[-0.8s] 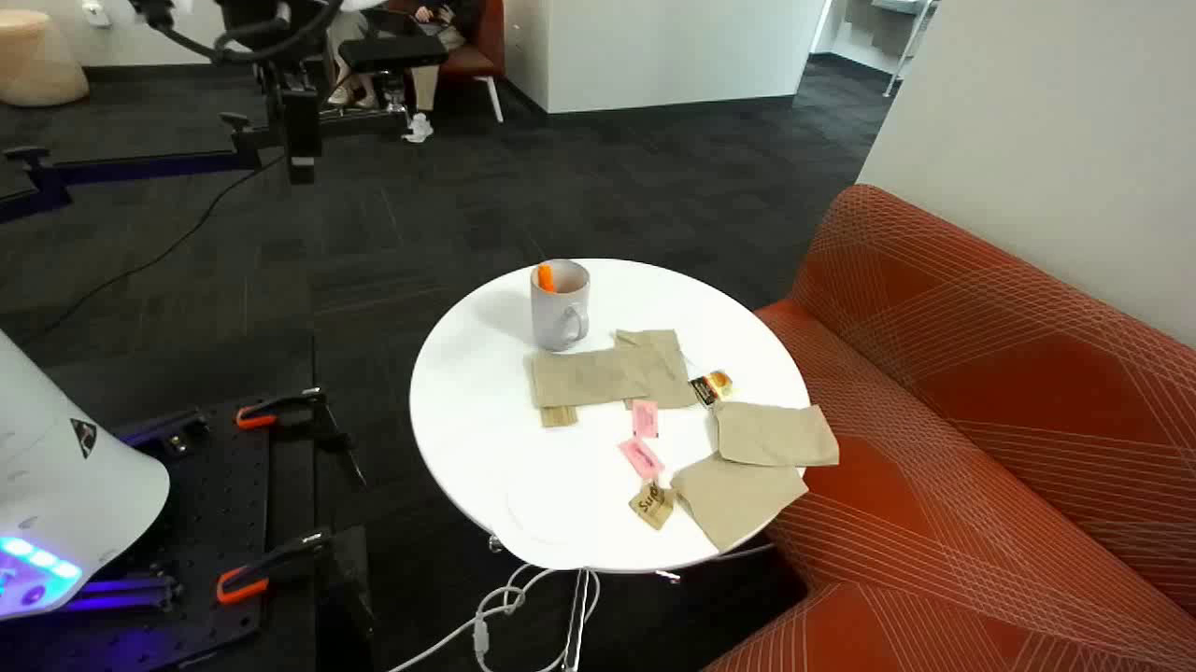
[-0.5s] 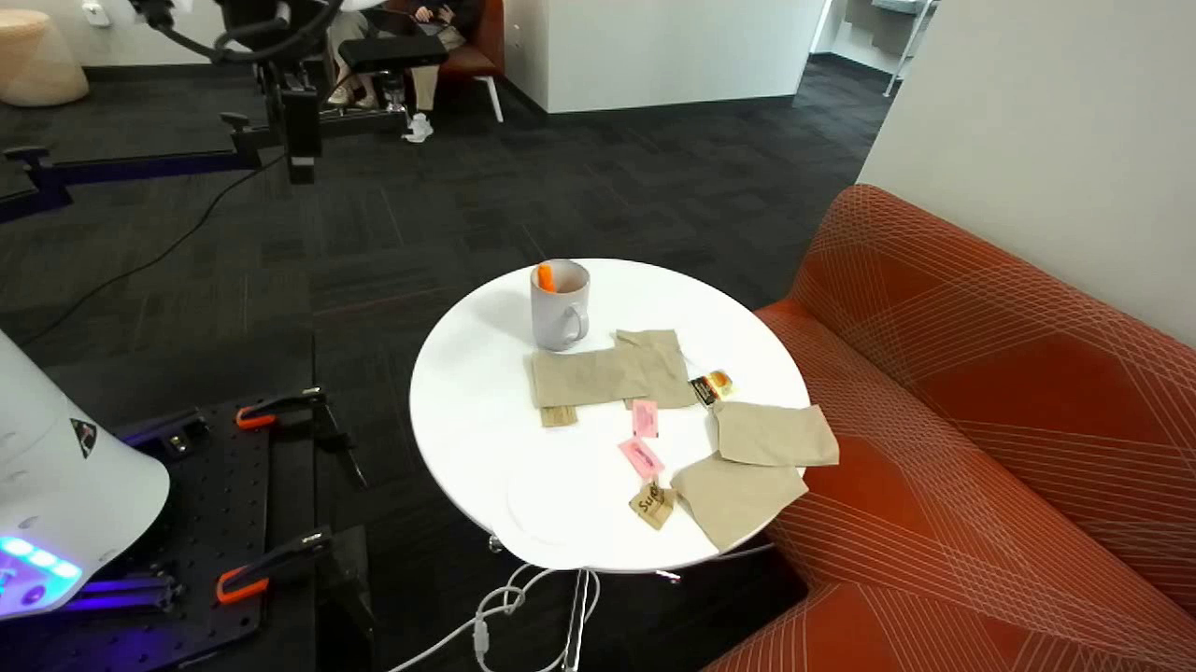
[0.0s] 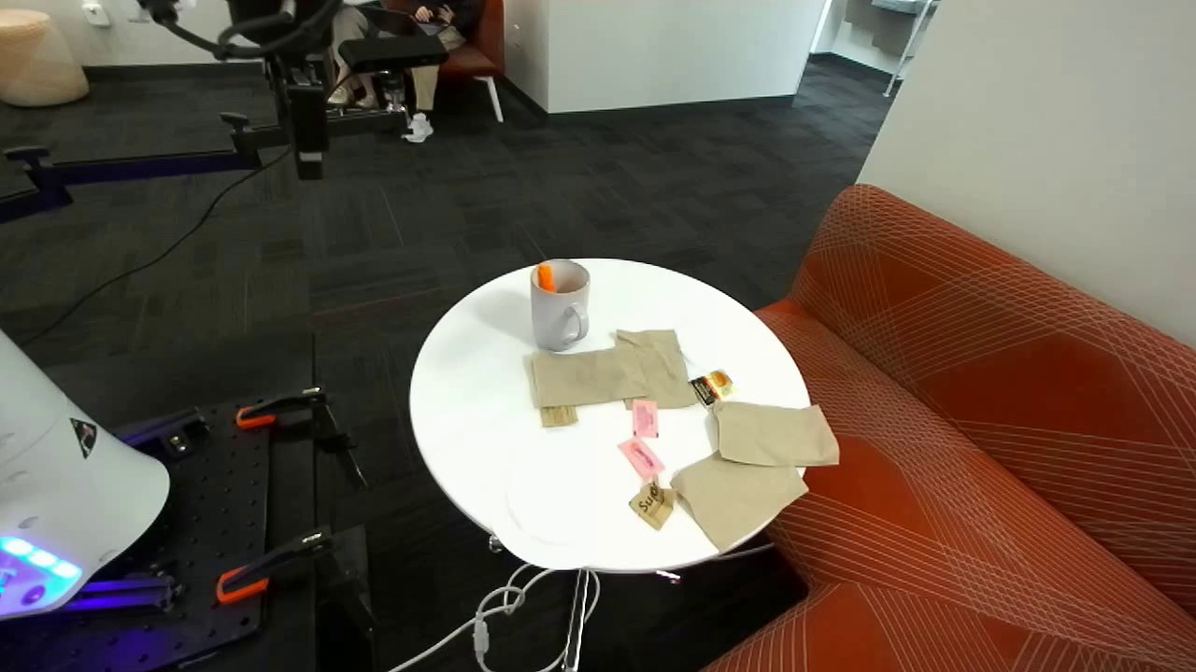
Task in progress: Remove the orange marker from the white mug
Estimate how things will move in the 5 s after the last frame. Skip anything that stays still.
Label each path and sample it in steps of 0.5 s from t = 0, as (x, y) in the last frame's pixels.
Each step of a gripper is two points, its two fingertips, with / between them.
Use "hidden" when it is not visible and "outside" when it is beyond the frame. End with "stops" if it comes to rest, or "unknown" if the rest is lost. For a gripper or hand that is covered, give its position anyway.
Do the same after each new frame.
gripper: (316, 174)/(295, 127) (404, 160)/(401, 110) (495, 187)/(510, 139) (515, 219)/(542, 181) (525, 242)/(554, 208) (539, 261)/(559, 238) (540, 276)/(557, 257) (550, 287)/(562, 271) stops

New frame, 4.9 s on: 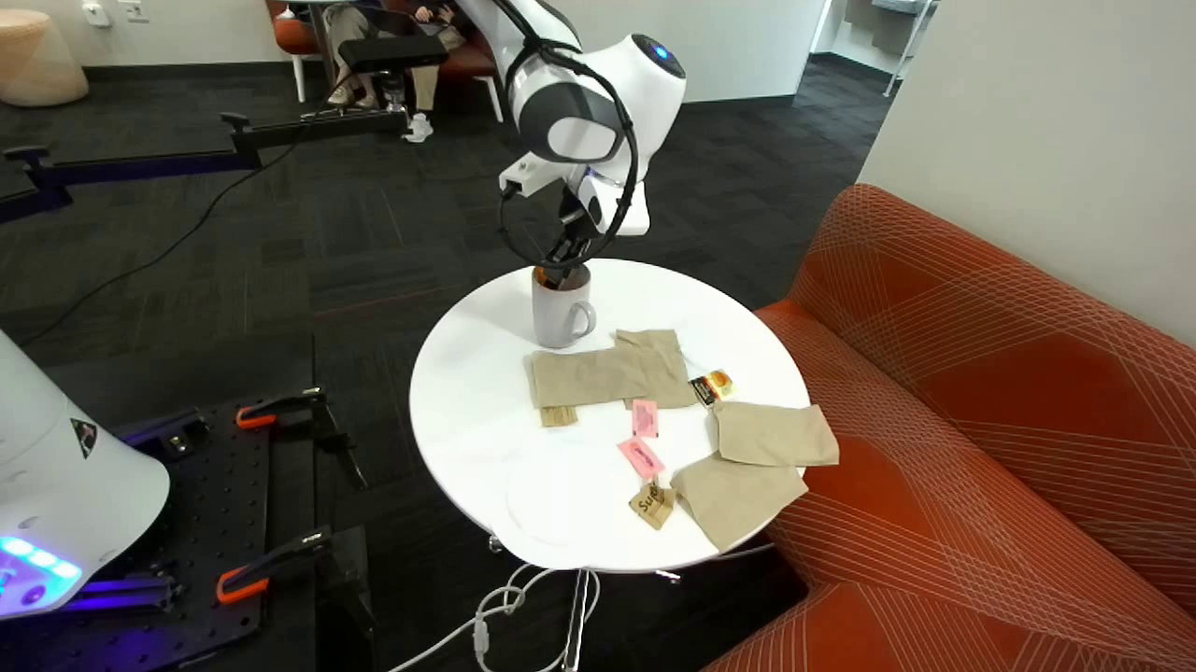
orange marker: (555, 302) (555, 302) (555, 281) (543, 240) (558, 210) (591, 187) (653, 196) (683, 209) (669, 233) (649, 262) (641, 280)
gripper: (553, 288)/(564, 275) (554, 284)/(559, 278) (553, 264)/(558, 258) (540, 222)/(545, 215) (522, 175)/(528, 168) (582, 168)/(586, 162) (646, 178)/(647, 171) (673, 195)/(673, 189) (665, 220)/(664, 215) (639, 252)/(639, 247) (637, 266)/(637, 260)

